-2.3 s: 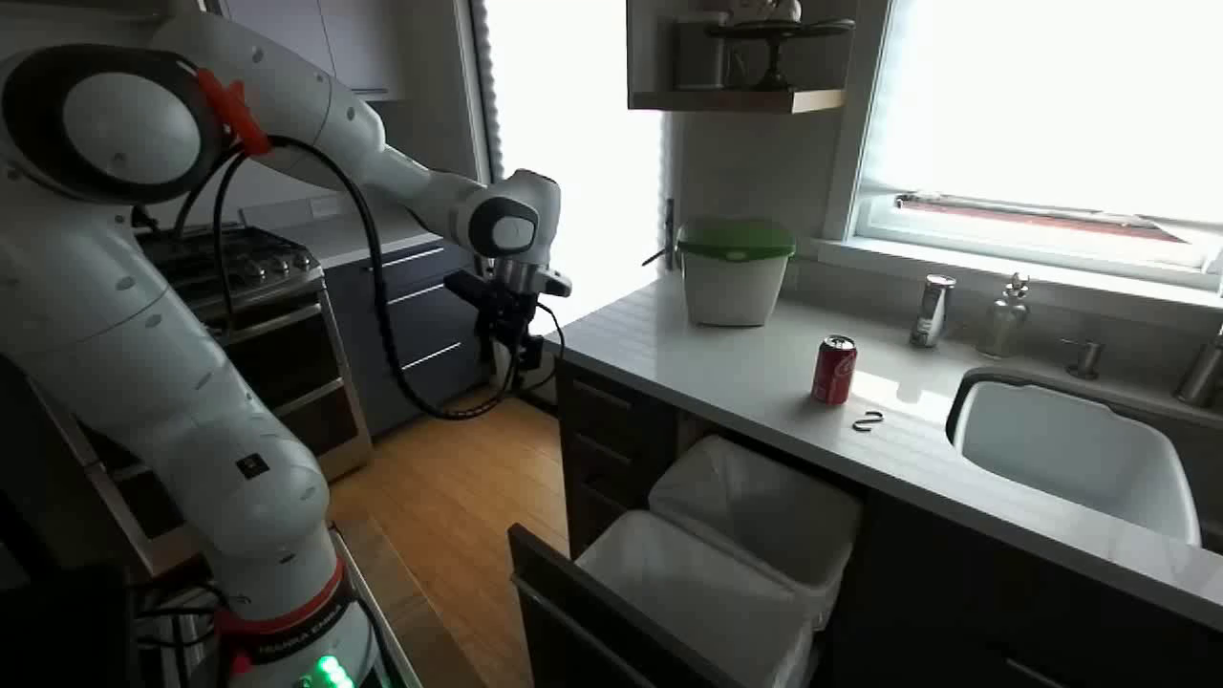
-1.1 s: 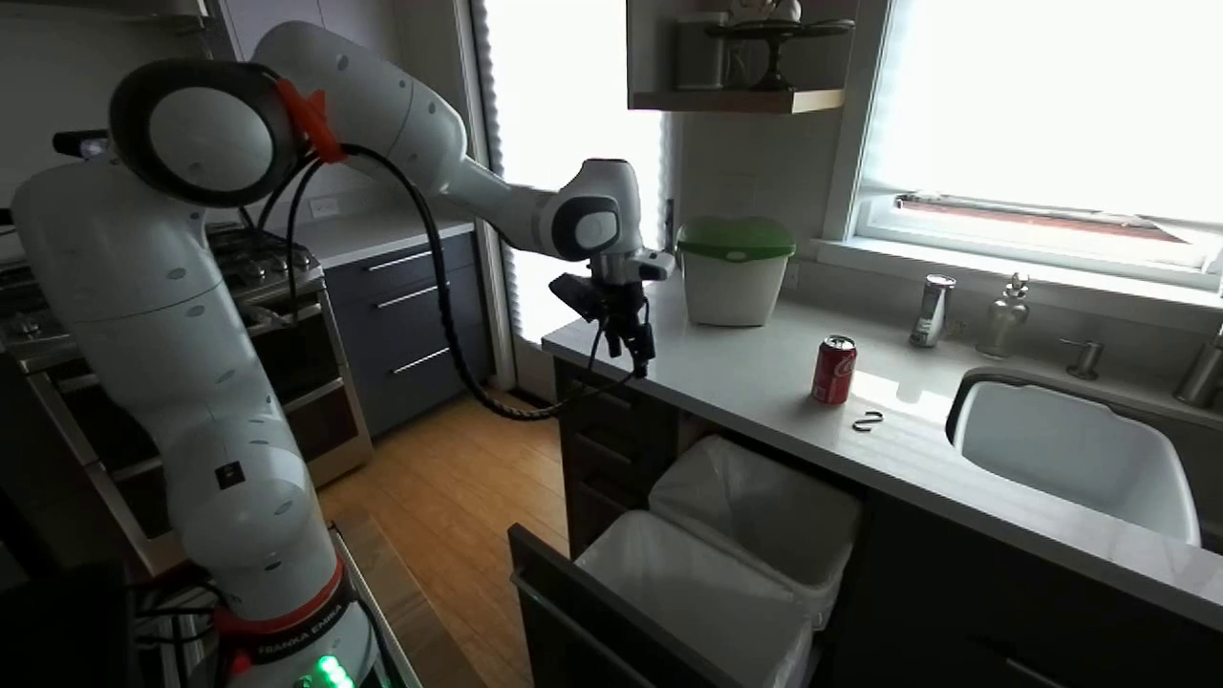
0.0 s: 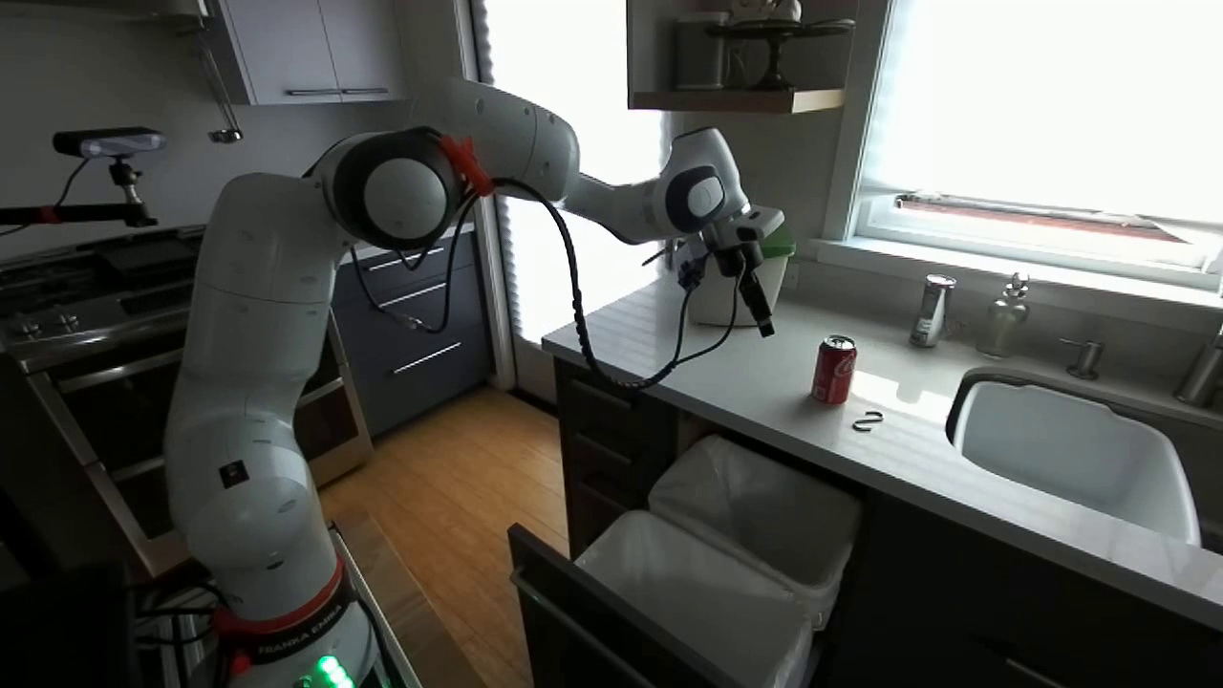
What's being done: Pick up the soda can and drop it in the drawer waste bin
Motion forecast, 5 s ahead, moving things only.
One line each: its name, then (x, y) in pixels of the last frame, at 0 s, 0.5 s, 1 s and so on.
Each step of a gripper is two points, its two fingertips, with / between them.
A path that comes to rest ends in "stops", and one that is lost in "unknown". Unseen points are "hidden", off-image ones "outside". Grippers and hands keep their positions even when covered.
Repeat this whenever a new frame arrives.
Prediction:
red soda can: (833, 371) (833, 371) (833, 371) (833, 371) (833, 371) (833, 371) (833, 371) (832, 356) (824, 346) (775, 373) (728, 434)
gripper: (770, 334)/(759, 315) (783, 338)/(773, 318) (808, 357)/(801, 334) (819, 363)/(813, 338) (823, 364)/(814, 339) (836, 364)/(824, 340) (845, 368)/(833, 349) (844, 358)/(835, 343) (835, 341)/(828, 329) (786, 366)/(784, 353) (734, 431)/(738, 411)

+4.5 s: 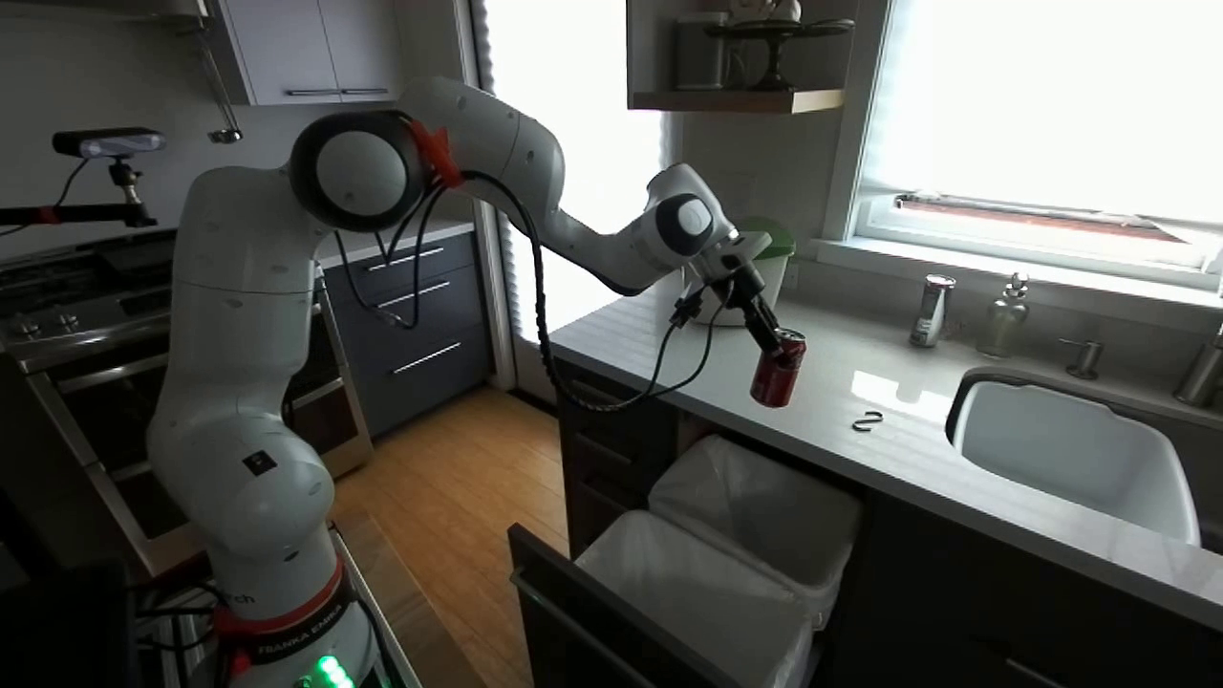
red soda can: (778, 369) (731, 430) (728, 460) (728, 488) (728, 516) (755, 480) (762, 503) hidden hidden hidden hidden
gripper: (790, 363)/(787, 350) (736, 426)/(740, 406) (726, 482)/(732, 453) (725, 484)/(731, 455) (732, 519)/(736, 489) (761, 485)/(757, 457) (770, 505)/(763, 476) (769, 504)/(759, 466) (755, 515)/(743, 474) (736, 512)/(719, 475) (704, 517)/(681, 488)

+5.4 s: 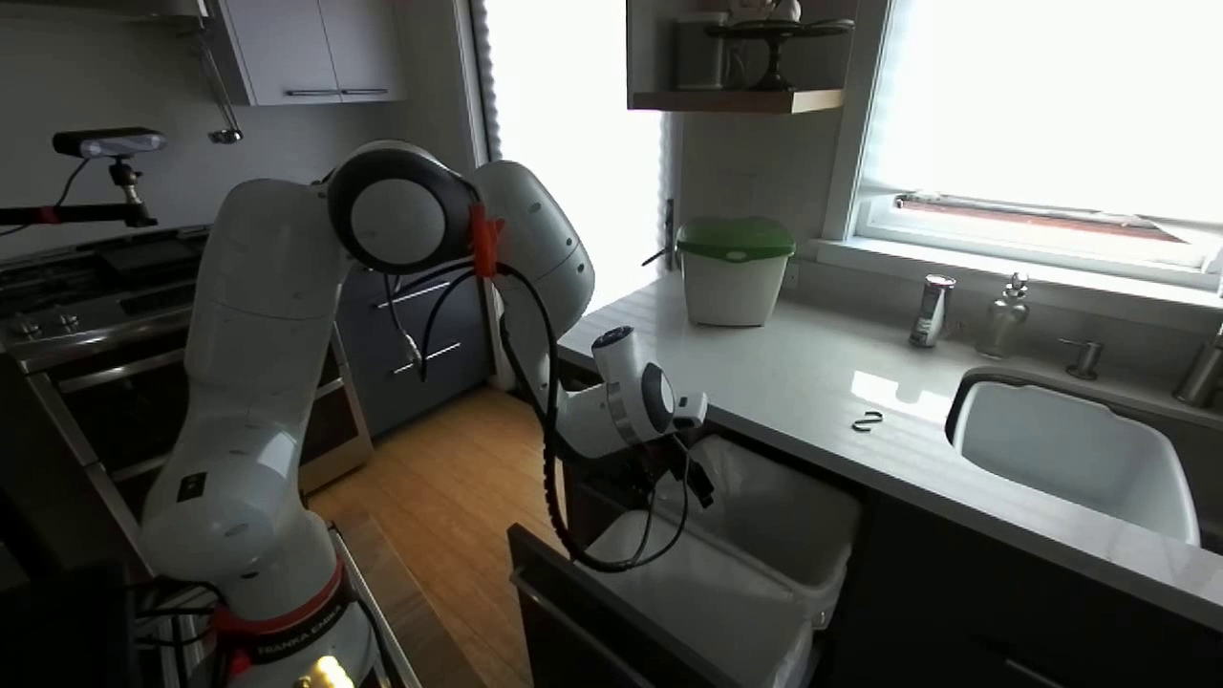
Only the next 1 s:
gripper: (708, 502)/(682, 478) (715, 454)/(687, 433) (745, 402)/(715, 384)

